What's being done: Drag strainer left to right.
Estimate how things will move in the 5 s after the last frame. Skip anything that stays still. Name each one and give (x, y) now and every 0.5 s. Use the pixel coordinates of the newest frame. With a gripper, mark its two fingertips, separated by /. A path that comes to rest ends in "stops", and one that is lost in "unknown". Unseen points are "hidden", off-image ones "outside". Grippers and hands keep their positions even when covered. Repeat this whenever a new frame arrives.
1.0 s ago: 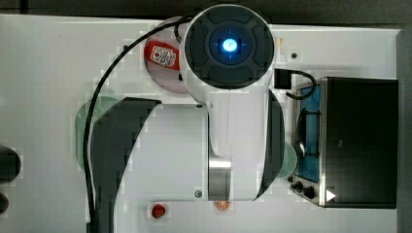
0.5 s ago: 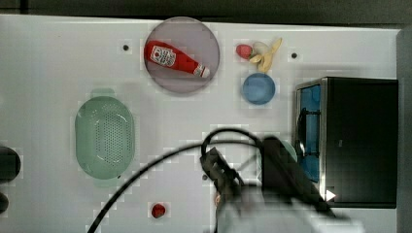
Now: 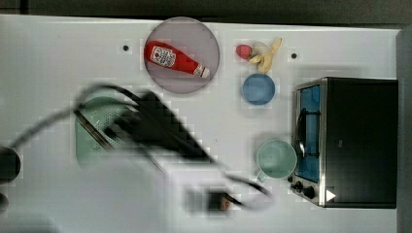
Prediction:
green oval strainer: (105, 138) (105, 138) (105, 138) (105, 138) (106, 138) (114, 137) (140, 136) (166, 134) (190, 135) (212, 139) (216, 139)
gripper: (177, 167)/(141, 125) (93, 166)/(80, 135) (80, 172)/(76, 142) (95, 161)/(93, 134) (123, 151)/(124, 125) (131, 152)/(132, 127) (149, 151)/(152, 126) (183, 147)/(186, 121) (211, 150)/(213, 125) (227, 151)/(231, 126) (233, 153)/(233, 127)

